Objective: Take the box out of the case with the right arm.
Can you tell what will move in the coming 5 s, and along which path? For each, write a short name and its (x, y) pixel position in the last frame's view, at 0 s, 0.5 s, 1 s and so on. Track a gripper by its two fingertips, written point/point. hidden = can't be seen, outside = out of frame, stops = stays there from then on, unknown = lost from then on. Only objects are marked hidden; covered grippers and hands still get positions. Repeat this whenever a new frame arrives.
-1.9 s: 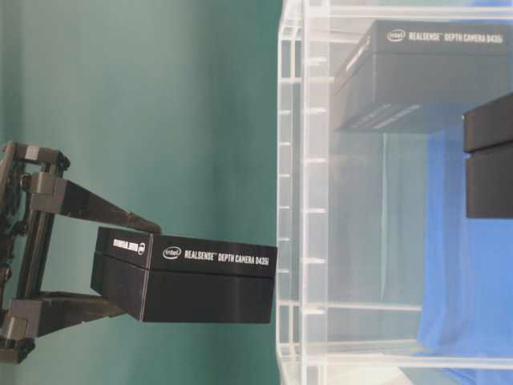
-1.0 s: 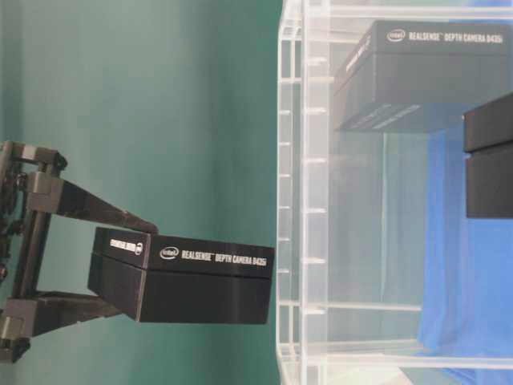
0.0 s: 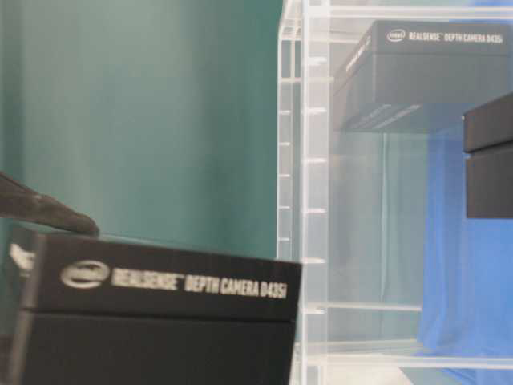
black RealSense camera box: (148, 317) (144, 322) (144, 327) (146, 328) (268, 345) (389, 356) (457, 359) (479, 356) (490, 352) stops
robot's right gripper: (59, 343)/(81, 225) (44, 350)/(70, 221) (42, 354)/(69, 226) (41, 355)/(69, 227) outside/(171, 258) outside/(389, 312) outside outside outside outside/(404, 270) outside/(333, 235)

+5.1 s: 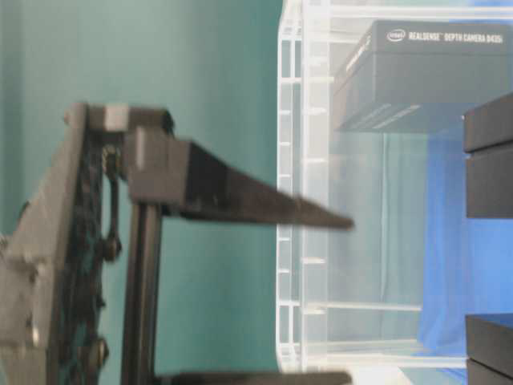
robot's right gripper: (325, 375)/(327, 210) (290, 152)/outside outside outside outside outside outside outside (242, 96)/(252, 9) (254, 136)/(263, 45) (257, 128)/(263, 36)

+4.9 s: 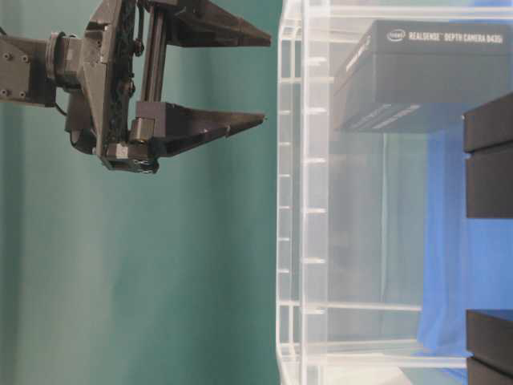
black RealSense camera box: (423, 77) (423, 77) (423, 77) (423, 77) (423, 77) (423, 77) (423, 78) (424, 77) (424, 75) (424, 74) (398, 74)
robot's right gripper: (257, 127)/(263, 35) (255, 133)/(263, 42) (255, 134)/(263, 42) (255, 134)/(263, 43) (258, 136)/(267, 44) (276, 134)/(285, 43) (350, 128)/(353, 38) (374, 136)/(377, 45) (375, 121)/(377, 53) (374, 119)/(376, 51) (356, 116)/(355, 48)

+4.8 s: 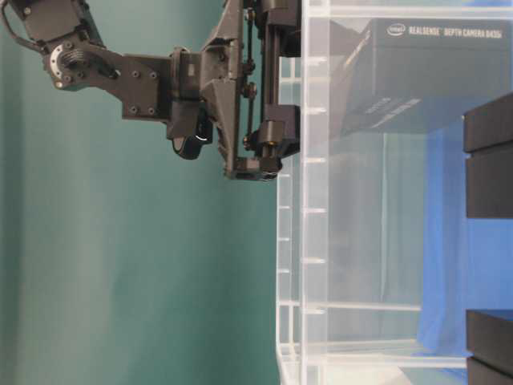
black RealSense camera box: (423, 75) (353, 74) (245, 68) (199, 64) (184, 59) (183, 58) (182, 58) (182, 58) (182, 58) (175, 46) (161, 20)
robot's right gripper: (370, 118)/(371, 50) (300, 116)/(299, 48) (204, 113)/(203, 45) (154, 106)/(153, 38) (154, 105)/(152, 37) (154, 105)/(152, 37) (154, 105)/(152, 37) (153, 106)/(152, 37) (153, 105)/(152, 37) (142, 103)/(141, 25) (105, 30)/outside

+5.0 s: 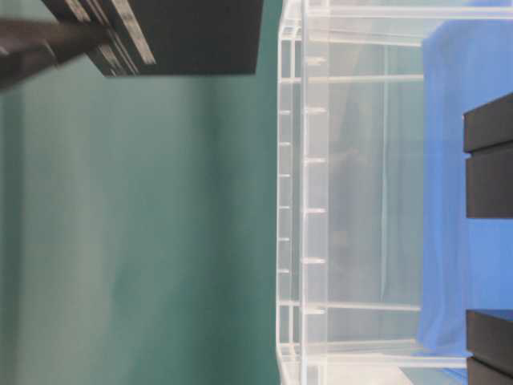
black RealSense camera box: (160, 20) (164, 4) (275, 4) (386, 4) (476, 4) (485, 3) (493, 2) stops
robot's right gripper: (104, 28)/outside outside outside outside outside outside outside outside outside outside outside

